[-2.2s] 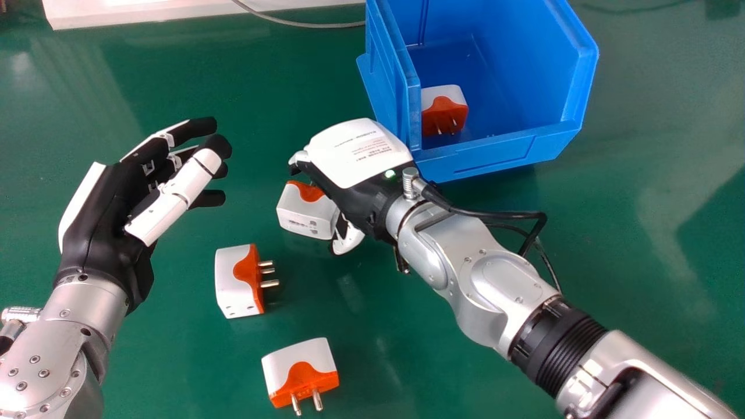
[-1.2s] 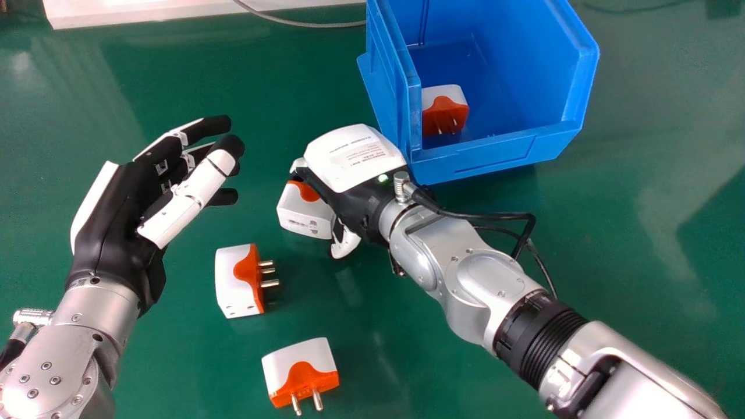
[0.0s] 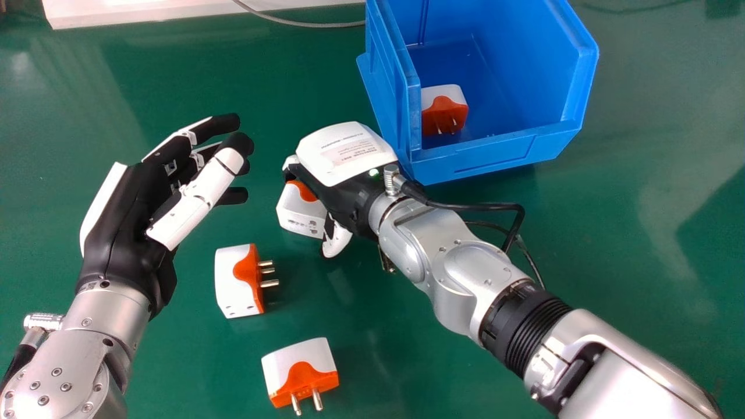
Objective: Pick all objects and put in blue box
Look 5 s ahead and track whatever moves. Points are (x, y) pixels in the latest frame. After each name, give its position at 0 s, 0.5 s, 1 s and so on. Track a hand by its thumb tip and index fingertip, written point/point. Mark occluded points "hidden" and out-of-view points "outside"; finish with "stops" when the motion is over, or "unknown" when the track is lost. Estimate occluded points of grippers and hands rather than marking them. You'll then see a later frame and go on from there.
white and orange plug adapter: (309, 210) (309, 210) (312, 216) (316, 222) (319, 225) (319, 221) (313, 210) (322, 213) (338, 219) (365, 227) (407, 220)
left robot hand: (246, 139)/(237, 120) (248, 139)/(240, 120) (253, 137)/(245, 118) (258, 135)/(250, 116) (261, 134)/(253, 116) (262, 135)/(254, 118) (263, 133)/(254, 114) (251, 126)/(242, 109) (241, 122)/(232, 106) (235, 120)/(226, 105) (231, 119)/(220, 104)
right robot hand: (325, 253)/(286, 178) (326, 255)/(286, 180) (326, 256)/(290, 188) (327, 258)/(294, 197) (327, 258)/(297, 200) (324, 256)/(299, 197) (313, 246)/(293, 182) (318, 250)/(302, 182) (327, 258)/(319, 187) (345, 269)/(347, 193) (383, 264)/(389, 185)

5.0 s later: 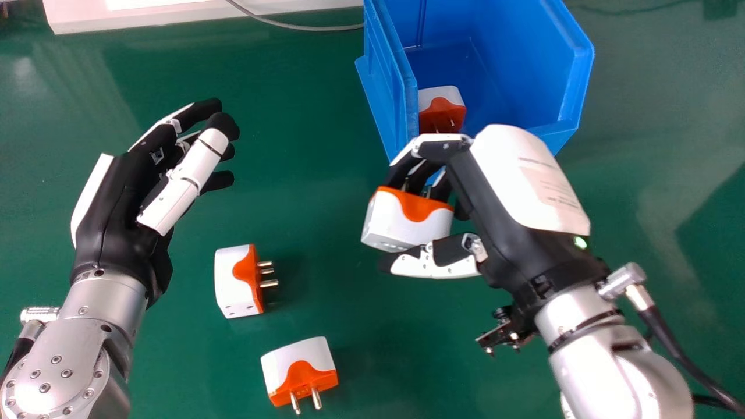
white and orange plug adapter: (407, 220) (459, 194) (509, 137) (510, 73) (483, 72) (478, 66) (488, 67) (487, 72) (485, 88) (483, 104) (481, 113)
right robot hand: (383, 264)/(389, 185) (428, 236)/(441, 157) (473, 177)/(491, 99) (478, 111)/(496, 40) (456, 105)/(471, 38) (457, 89)/(468, 27) (469, 86)/(479, 31) (466, 82)/(478, 27) (455, 76)/(474, 20) (444, 71)/(471, 14) (452, 100)/(502, 6)

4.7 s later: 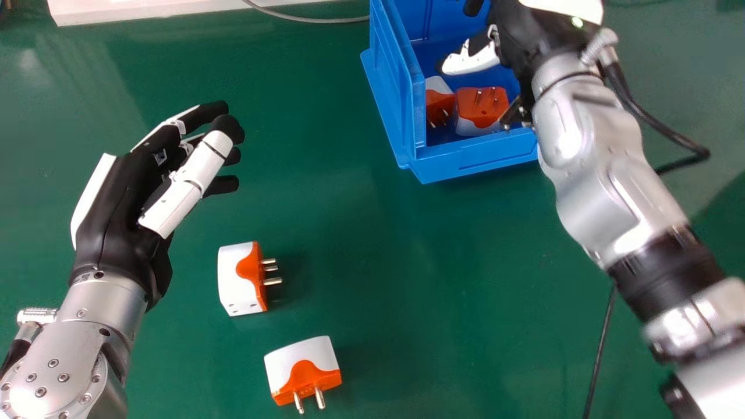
left robot hand: (235, 121)/(227, 106) (221, 118)/(213, 104) (222, 121)/(215, 107) (221, 134)/(212, 117) (219, 147)/(209, 128) (218, 149)/(208, 130) (215, 147)/(207, 129) (212, 142)/(204, 125) (211, 136)/(203, 120) (212, 129)/(206, 113) (214, 121)/(208, 105)
right robot hand: (440, 69)/(469, 12) (460, 121)/(524, 2) (470, 237)/(511, 74) (438, 334)/(471, 188) (387, 393)/(392, 246) (363, 417)/(332, 293) (352, 418)/(296, 316) (333, 418)/(278, 322) (316, 418)/(273, 321) (310, 418)/(269, 324) (318, 418)/(264, 340)

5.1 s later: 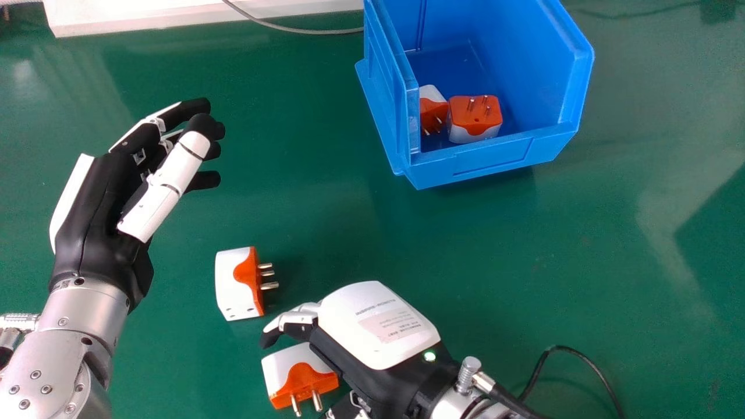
white and orange plug adapter: (300, 376) (303, 382) (303, 382) (301, 367) (303, 355) (318, 354) (325, 350) (333, 347) (344, 332) (354, 313) (392, 277)
left robot hand: (214, 120)/(208, 104) (216, 116)/(211, 100) (218, 115)/(211, 99) (220, 113)/(213, 96) stops
right robot hand: (320, 418)/(263, 343) (336, 418)/(267, 364) (331, 418)/(265, 355) (318, 407)/(258, 338) (311, 397)/(258, 327) (321, 396)/(286, 339) (325, 393)/(291, 333) (329, 389)/(301, 324) (332, 374)/(316, 302) (335, 357)/(332, 276) (371, 321)/(377, 239)

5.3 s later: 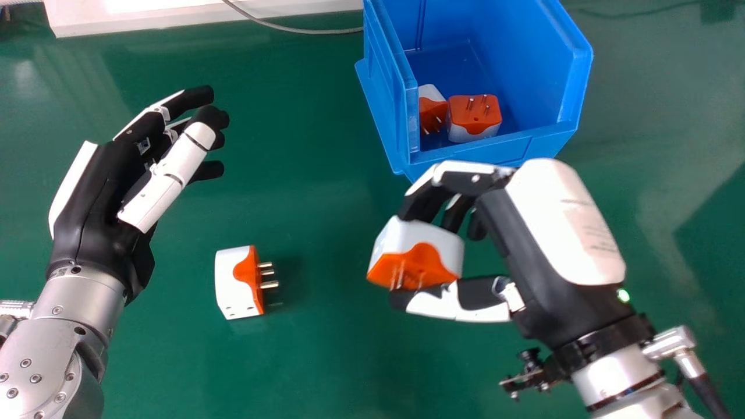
white and orange plug adapter: (475, 119) (475, 119) (476, 118) (477, 116) (478, 115) (478, 113) (479, 113) (480, 113) (481, 110) (483, 97) (483, 97)
white and orange plug adapter: (416, 255) (467, 183) (498, 125) (499, 88) (475, 77) (482, 84) (482, 76) (478, 77) (470, 101) (453, 126) (452, 126)
white and orange plug adapter: (423, 111) (423, 111) (423, 110) (424, 107) (426, 106) (426, 104) (426, 104) (426, 104) (426, 101) (424, 93) (423, 93)
right robot hand: (392, 299)/(404, 216) (437, 225)/(456, 142) (466, 162)/(489, 82) (471, 118)/(491, 44) (448, 106)/(461, 37) (461, 108)/(467, 47) (462, 100)/(468, 40) (458, 97)/(465, 35) (459, 105)/(468, 31) (458, 103)/(483, 0) (451, 106)/(490, 0)

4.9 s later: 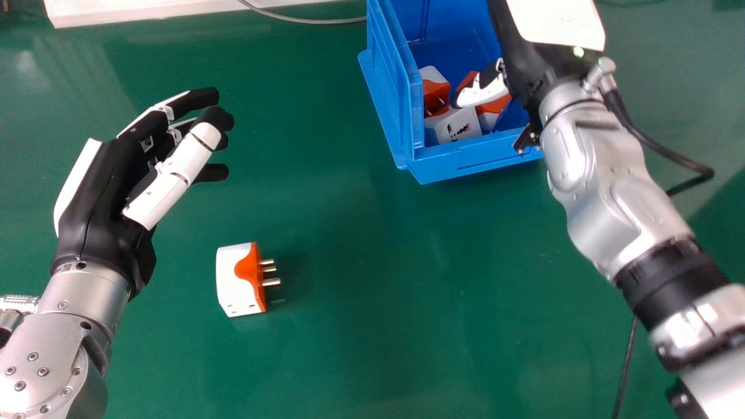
left robot hand: (225, 113)/(216, 94) (223, 112)/(215, 94) (222, 114)/(214, 95) (219, 112)/(209, 92) (205, 118)/(194, 100) (199, 122)/(190, 106) (194, 121)/(184, 103) (188, 119)/(178, 101) (188, 118)/(179, 100) (193, 114)/(183, 96) (194, 109)/(185, 91)
right robot hand: (452, 100)/(487, 0) (450, 127)/(506, 0) (427, 211)/(493, 27) (398, 331)/(445, 140) (368, 381)/(399, 208) (297, 362)/(304, 196) (280, 345)/(275, 201) (263, 329)/(247, 207) (252, 308)/(233, 194) (252, 311)/(233, 196) (251, 325)/(227, 213)

